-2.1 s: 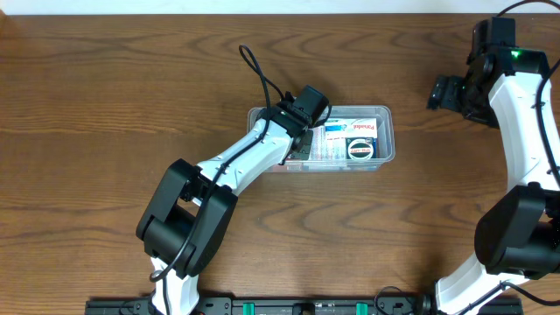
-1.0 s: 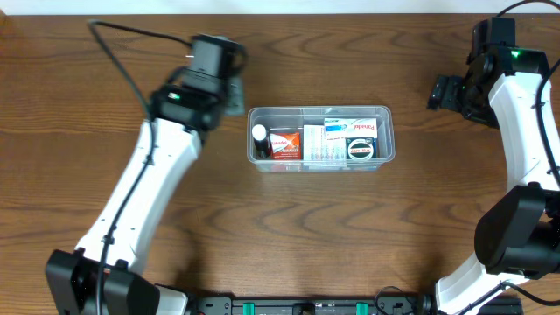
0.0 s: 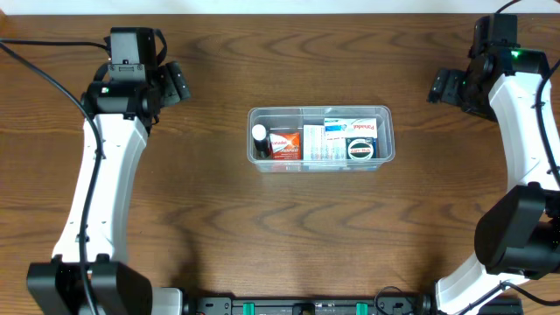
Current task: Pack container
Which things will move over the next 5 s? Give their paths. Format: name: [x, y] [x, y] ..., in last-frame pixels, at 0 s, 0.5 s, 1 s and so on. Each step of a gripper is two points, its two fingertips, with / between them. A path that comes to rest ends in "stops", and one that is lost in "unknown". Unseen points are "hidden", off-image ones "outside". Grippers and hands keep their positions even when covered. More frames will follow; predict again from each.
robot's left gripper: [125, 99]/[170, 82] [60, 111]/[119, 83] [28, 166]/[92, 136] [9, 214]/[76, 186] [14, 262]/[82, 243] outside/[96, 310] [45, 303]/[108, 291] [86, 237]/[143, 232] [137, 187]/[184, 183] [154, 185]/[197, 181] [160, 182]/[203, 180]
robot's right gripper: [437, 97]/[481, 110] [447, 79]/[496, 94] [522, 117]/outside [554, 233]/outside outside outside outside [472, 249]/[543, 246] [441, 221]/[500, 217] [428, 207]/[481, 205] [426, 194]/[479, 192]

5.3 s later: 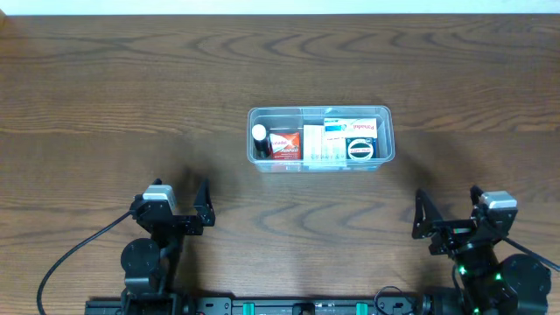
robot's left gripper: [159, 182]/[203, 180] [151, 189]/[195, 183] stops
robot's right gripper: [420, 189]/[470, 187] [429, 184]/[480, 187] [414, 171]/[463, 165] [393, 180]/[436, 171] [399, 180]/[441, 176] stops

